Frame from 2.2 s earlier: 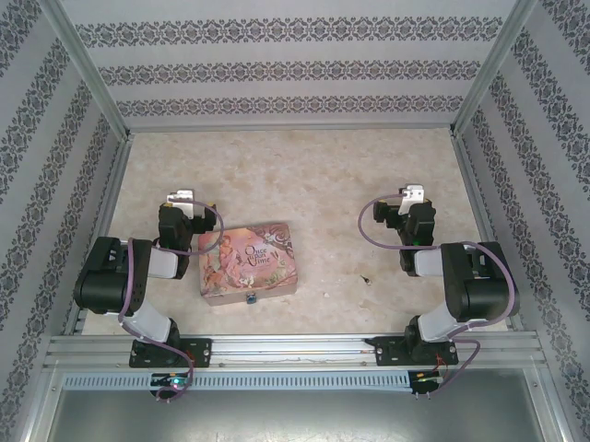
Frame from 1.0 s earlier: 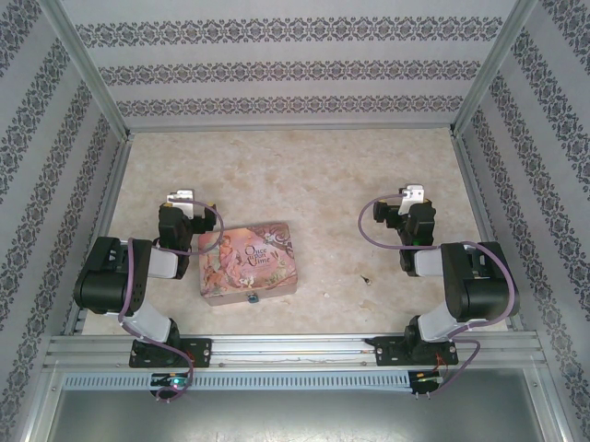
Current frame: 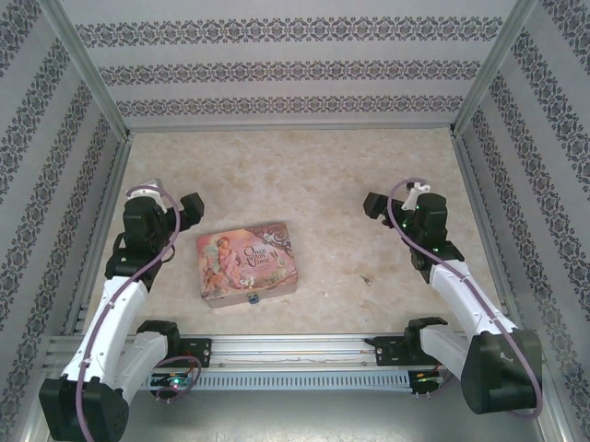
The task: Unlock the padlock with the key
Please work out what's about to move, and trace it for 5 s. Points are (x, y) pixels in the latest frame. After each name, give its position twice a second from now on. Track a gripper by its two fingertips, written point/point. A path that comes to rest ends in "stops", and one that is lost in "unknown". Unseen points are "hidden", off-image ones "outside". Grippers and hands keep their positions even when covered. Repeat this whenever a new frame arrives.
pink storybook box: (248, 263) (248, 263) (254, 259) (260, 254) (266, 250) (277, 233) (281, 222) (284, 216) (286, 214) stops
small blue padlock: (253, 298) (252, 298) (257, 293) (263, 288) (268, 283) (274, 264) (271, 249) (271, 242) stops
robot's left gripper: (164, 208)/(194, 197) (180, 241)/(207, 226) (195, 262)/(218, 243) (206, 261)/(227, 243) (224, 244)/(246, 229) (240, 223)/(263, 209) (251, 196)/(274, 184) (254, 190)/(276, 178) (242, 186)/(264, 173) (221, 200)/(242, 187) (211, 218)/(233, 205)
robot's right gripper: (370, 195)/(396, 203) (295, 222)/(319, 222) (270, 246)/(294, 244) (268, 248)/(293, 246) (281, 234)/(307, 235) (296, 222)/(322, 226) (299, 220)/(325, 225) (302, 213)/(329, 220) (315, 201)/(343, 207) (353, 231)/(379, 241) (365, 264)/(382, 274)

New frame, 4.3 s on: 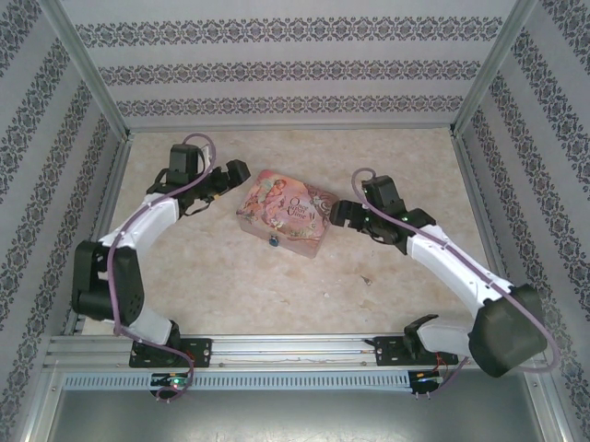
small key on ring: (366, 280) (366, 280) (366, 280) (366, 280) (364, 278) (357, 267) hidden hidden hidden hidden hidden
robot's left gripper: (226, 186)/(248, 173) (213, 214)/(235, 201) (211, 219)/(233, 205) (210, 218)/(232, 203) (210, 218)/(231, 203) (209, 218)/(231, 203) (217, 204)/(237, 192) (243, 193)/(256, 186) (264, 185)/(274, 173) (274, 200)/(278, 177) (282, 207)/(282, 184)
robot's right gripper: (336, 213)/(365, 220) (362, 254)/(384, 266) (364, 271)/(376, 278) (365, 279)/(371, 283) (367, 281)/(368, 281) (360, 270)/(360, 270) (351, 243)/(351, 243) (338, 211)/(338, 211) (322, 192)/(322, 192) (306, 185)/(306, 185) (293, 185)/(293, 185)

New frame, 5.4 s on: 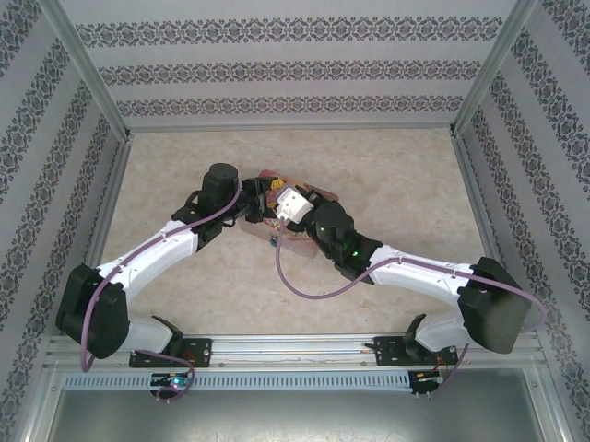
small key on ring: hidden hidden hidden (269, 165) (270, 169) (270, 176) (269, 177) (269, 177) (269, 176) (268, 176) (272, 180)
robot's left gripper: (285, 202)/(283, 186) (284, 191)/(284, 189) (282, 180)/(282, 180) (273, 163)/(273, 163) (269, 155)/(269, 155) (272, 165)/(272, 165) (272, 165)/(272, 165) (272, 165)/(272, 165) (271, 164)/(271, 164) (271, 164)/(271, 164) (262, 161)/(267, 160)
robot's right gripper: (288, 189)/(288, 189) (288, 188)/(288, 188) (284, 194)/(299, 180) (308, 181)/(332, 168) (318, 175)/(327, 177) (287, 181)/(291, 183) (273, 176)/(276, 177) (271, 178)/(272, 179) stops

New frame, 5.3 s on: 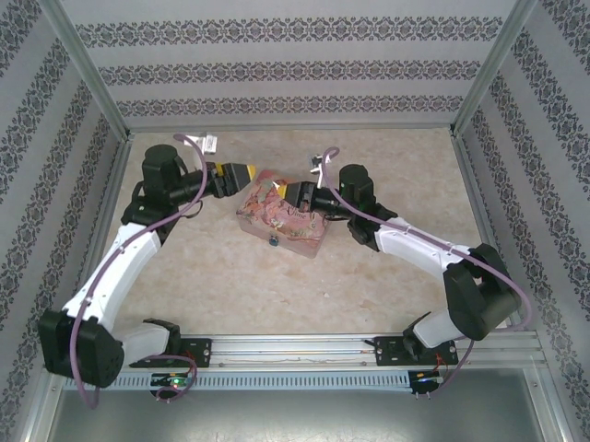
small key on ring: (277, 187) (295, 209) (297, 212) (301, 211) stops
robot's left gripper: (240, 168)/(254, 169) (233, 227)/(251, 227) (244, 232)/(257, 229) (251, 222)/(263, 217) (250, 224)/(262, 221) (257, 235)/(271, 236) (264, 235)/(278, 237) (273, 235)/(285, 237) stops
robot's right gripper: (280, 190)/(280, 190) (296, 213)/(296, 213) (300, 219)/(300, 219) (303, 212)/(303, 212) stops

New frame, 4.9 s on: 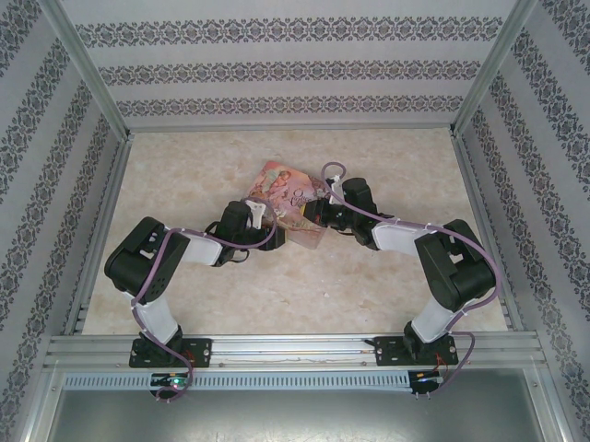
small key on ring: (301, 207) (302, 210) (303, 213) (304, 215) (300, 241) (300, 246) (297, 242) (294, 238) (293, 235) stops
robot's right gripper: (303, 211)/(303, 211) (303, 211)/(303, 211) (302, 210)/(302, 210) (307, 219)/(307, 219) (301, 249)/(301, 249) (301, 249)/(301, 249) (296, 248)/(296, 248) (296, 243)/(296, 243) (295, 237)/(295, 237) stops

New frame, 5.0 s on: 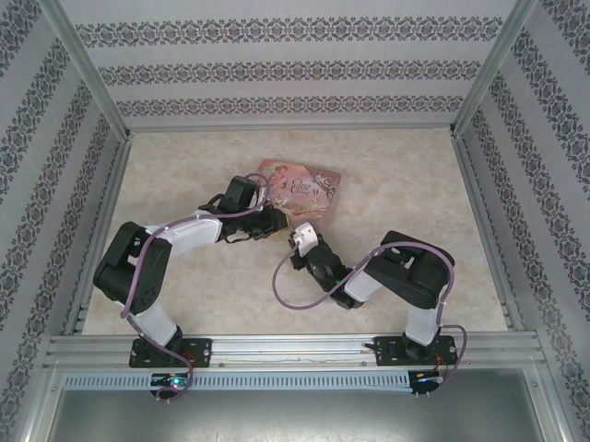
robot's left gripper: (285, 228)/(288, 226) (283, 227)/(287, 225) (282, 224)/(285, 222) (281, 222)/(284, 220) (283, 228)/(286, 226) (278, 233)/(288, 228) (251, 224)/(264, 216) (244, 232)/(255, 223) (251, 231)/(260, 222) (258, 231)/(265, 222) (269, 234)/(275, 226)
robot's right gripper: (293, 234)/(293, 234) (290, 231)/(290, 231) (286, 226)/(286, 226) (284, 225)/(284, 225) (287, 232)/(287, 232) (288, 238)/(288, 238) (287, 239)/(287, 239) stops

